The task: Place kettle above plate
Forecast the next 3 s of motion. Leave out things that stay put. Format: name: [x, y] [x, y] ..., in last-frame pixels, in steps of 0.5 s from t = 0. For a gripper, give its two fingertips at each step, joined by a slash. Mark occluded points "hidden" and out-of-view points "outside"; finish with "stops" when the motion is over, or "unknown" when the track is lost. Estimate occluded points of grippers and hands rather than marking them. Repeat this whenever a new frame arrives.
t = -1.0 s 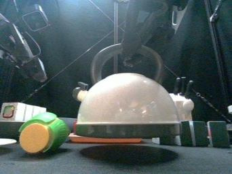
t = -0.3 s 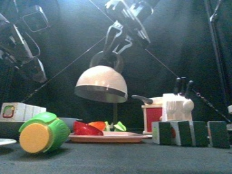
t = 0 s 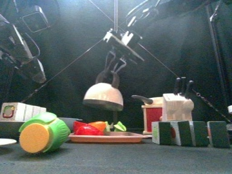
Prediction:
white toy kettle: [104, 94] [102, 110] [102, 117] [103, 117] [103, 116] [101, 116] [100, 116]
right gripper: [105, 76]/[110, 78] [103, 90]/[108, 91] [103, 98]/[107, 99] [102, 99]/[107, 100] [100, 97]/[104, 99] [96, 97]/[101, 98] [94, 96]/[99, 97]

